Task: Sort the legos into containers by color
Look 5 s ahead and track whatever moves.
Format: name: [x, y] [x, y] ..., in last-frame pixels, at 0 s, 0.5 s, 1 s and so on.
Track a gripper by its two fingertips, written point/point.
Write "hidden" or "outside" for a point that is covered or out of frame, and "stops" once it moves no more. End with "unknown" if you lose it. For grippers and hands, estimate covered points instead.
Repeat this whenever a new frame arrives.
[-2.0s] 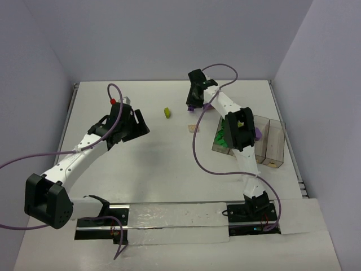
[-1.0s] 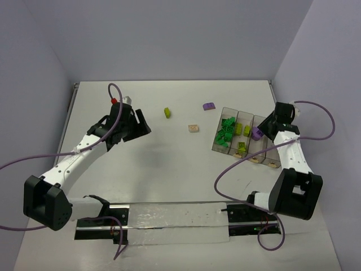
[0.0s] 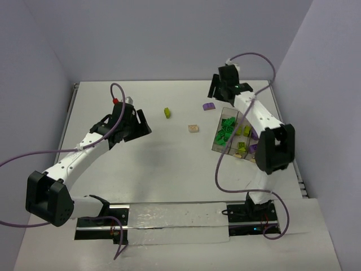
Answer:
robot's right gripper: [212, 95]/[225, 98] [200, 97]/[210, 101] [198, 99]/[206, 102] [198, 105]/[207, 108] [203, 97]/[214, 100] [203, 105]/[216, 107] [203, 108]/[215, 110] [205, 110]/[211, 111] [203, 106]/[209, 107] [244, 116]/[250, 119] [259, 131]/[264, 135]

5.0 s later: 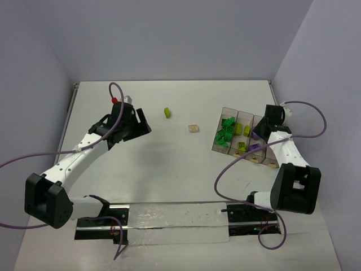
lime green lego brick: [167, 112] [167, 112] [167, 112] [167, 112] [167, 112] [166, 113] [166, 113] [167, 113] [169, 113] [188, 81] [221, 114]
robot's left gripper: [136, 134]/[150, 129] [136, 134]/[150, 129] [131, 131]/[146, 126] [130, 131]/[145, 125] [130, 132]/[144, 126] stops
robot's right gripper: [258, 131]/[264, 135] [245, 123]/[256, 129] [179, 116]/[192, 114] [165, 111]/[177, 110] [164, 115]/[172, 115] [164, 113]/[169, 113] [163, 113]/[170, 113] [164, 114]/[170, 114] [167, 116]/[170, 116] [186, 84]/[190, 85] [237, 119]/[240, 121]

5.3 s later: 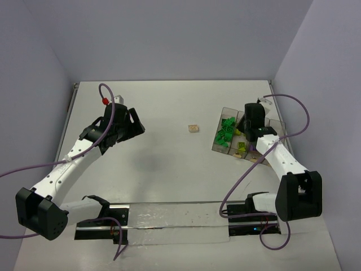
lime green lego brick: [239, 131] [241, 137] hidden hidden hidden [241, 138] [241, 138] [241, 138] [241, 138] hidden hidden
robot's left gripper: [130, 134]/[144, 128] [130, 134]/[144, 129] [131, 134]/[145, 128] [130, 136]/[145, 130] [130, 136]/[144, 130] [130, 136]/[144, 130] [130, 136]/[144, 130] [130, 136]/[144, 130] [130, 132]/[145, 126] [129, 129]/[144, 124] [123, 116]/[139, 111]
robot's right gripper: [241, 124]/[245, 126] [237, 125]/[249, 130] [191, 118]/[204, 118] [186, 125]/[200, 124] [187, 129]/[199, 128] [192, 119]/[201, 118] [256, 122]/[264, 129] [272, 130]/[278, 138] [274, 134]/[280, 142] [266, 127]/[278, 141] [221, 99]/[239, 106]

